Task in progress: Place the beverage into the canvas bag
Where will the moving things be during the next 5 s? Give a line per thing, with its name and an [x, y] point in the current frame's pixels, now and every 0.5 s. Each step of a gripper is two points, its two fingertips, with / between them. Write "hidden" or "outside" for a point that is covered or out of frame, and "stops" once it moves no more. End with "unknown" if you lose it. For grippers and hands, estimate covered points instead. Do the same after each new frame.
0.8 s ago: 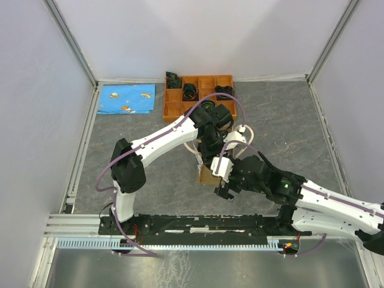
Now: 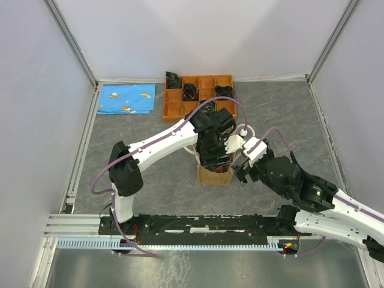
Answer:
robot's right gripper: [232, 166]/[249, 149] [245, 160]/[264, 153] [247, 161]/[266, 155] [245, 161]/[265, 155] [245, 162]/[265, 156] [244, 162]/[264, 156] [244, 163]/[264, 156] [243, 163]/[263, 157] [240, 164]/[260, 157] stops

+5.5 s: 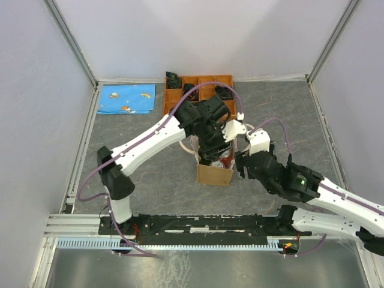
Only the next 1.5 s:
robot's left gripper: [214, 152]/[216, 160] [198, 125]/[205, 135] [187, 127]/[199, 139] unknown
robot's right gripper: [238, 163]/[258, 156] [226, 146]/[249, 140] [214, 145]/[237, 140] unknown

